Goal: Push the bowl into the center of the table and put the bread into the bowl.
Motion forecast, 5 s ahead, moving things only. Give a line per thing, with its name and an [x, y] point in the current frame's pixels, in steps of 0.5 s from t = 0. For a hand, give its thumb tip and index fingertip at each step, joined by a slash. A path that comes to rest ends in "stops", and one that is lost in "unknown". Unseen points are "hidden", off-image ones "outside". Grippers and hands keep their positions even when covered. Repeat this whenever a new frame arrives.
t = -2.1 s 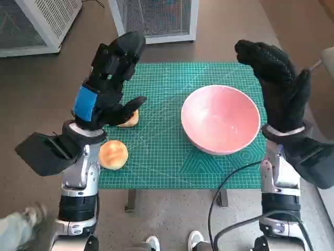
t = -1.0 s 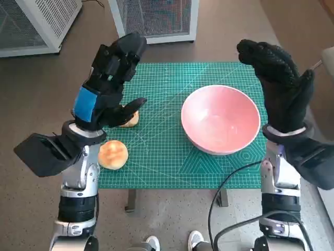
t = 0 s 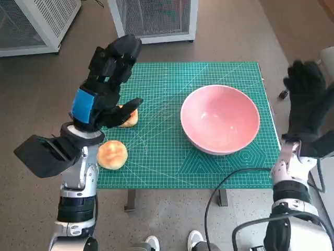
pink bowl: [220, 120] [220, 120] [216, 121] [204, 123] [194, 125] [186, 127] [180, 128] stops
left robot hand: [142, 100]/[140, 40] [141, 101]/[139, 41] [138, 102]/[135, 43] [134, 102]/[130, 45] [131, 103]/[127, 47] [129, 104]/[124, 50] [128, 105]/[121, 52] [127, 105]/[119, 52] [125, 112]/[121, 53] [115, 118]/[121, 67] [120, 122]/[129, 80]
right robot hand: [333, 85]/[308, 62] [314, 93]/[286, 83] [291, 100]/[266, 94] [277, 99]/[252, 93] [267, 91]/[242, 86] [261, 83]/[235, 79] [259, 72]/[231, 67] [275, 55]/[236, 41] [289, 63]/[231, 37] [298, 76]/[228, 45] [300, 76]/[230, 45]

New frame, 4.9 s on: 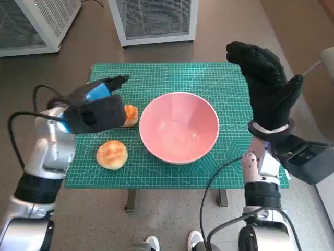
long ridged bread: [120, 115] [120, 115] [120, 117] [121, 119] stops
left robot hand: [121, 121]/[129, 77] [117, 127]/[127, 91] [117, 123]/[128, 96] [119, 116]/[130, 99] [120, 109]/[131, 101] [122, 99]/[135, 89] [138, 107]/[155, 102] [126, 124]/[147, 81] [128, 133]/[144, 73] [125, 132]/[137, 78] [123, 131]/[132, 84]
right robot hand: [301, 76]/[230, 45] [300, 75]/[230, 45] [301, 75]/[230, 46] [302, 75]/[231, 46] [304, 75]/[231, 47] [305, 76]/[231, 47] [302, 77]/[228, 52] [306, 79]/[232, 52] [304, 79]/[230, 53] stops

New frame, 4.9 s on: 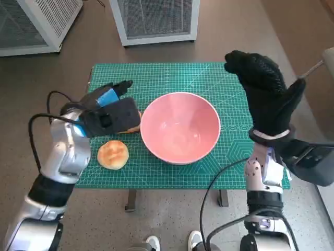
long ridged bread: [122, 122] hidden hidden hidden [124, 118] [123, 96] [126, 74] [142, 81] [165, 102] [188, 123] [183, 130]
left robot hand: [123, 130]/[132, 82] [122, 133]/[130, 91] [121, 136]/[129, 101] [122, 135]/[129, 104] [122, 133]/[130, 103] [123, 111]/[129, 81] [129, 89]/[135, 57] [140, 95]/[152, 60] [152, 112]/[171, 76] [164, 129]/[190, 92] [156, 132]/[181, 86]

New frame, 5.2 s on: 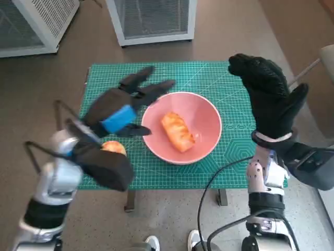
long ridged bread: [178, 132] [178, 135] [189, 130] [188, 130] [187, 131] stops
round bread bun: [112, 155] [112, 155] [112, 155] [112, 155] [112, 155] [113, 154] [114, 152] [111, 136] [113, 107] [136, 98] [163, 106]
left robot hand: [151, 132]/[175, 82] [108, 143]/[125, 87] [98, 165]/[116, 111] [104, 168]/[123, 119] [109, 170]/[130, 127] [114, 170]/[133, 133] [116, 167]/[130, 136] [113, 150]/[127, 123] [116, 123]/[130, 92] [136, 113]/[154, 83] [162, 121]/[183, 94]
right robot hand: [306, 84]/[233, 57] [305, 86]/[232, 60] [301, 84]/[229, 59] [300, 83]/[228, 59] [300, 82]/[228, 59] [301, 81]/[228, 60] stops

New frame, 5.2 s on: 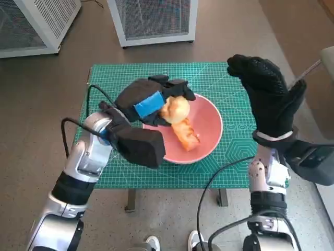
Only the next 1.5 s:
round bread bun: [174, 109] [174, 115] [172, 133] [172, 143]
left robot hand: [172, 124]/[195, 99] [172, 122]/[194, 82] [170, 112]/[181, 60] [162, 95]/[157, 35]
right robot hand: [303, 80]/[231, 59] [304, 81]/[234, 57] [305, 78]/[236, 52] [305, 68]/[234, 43]

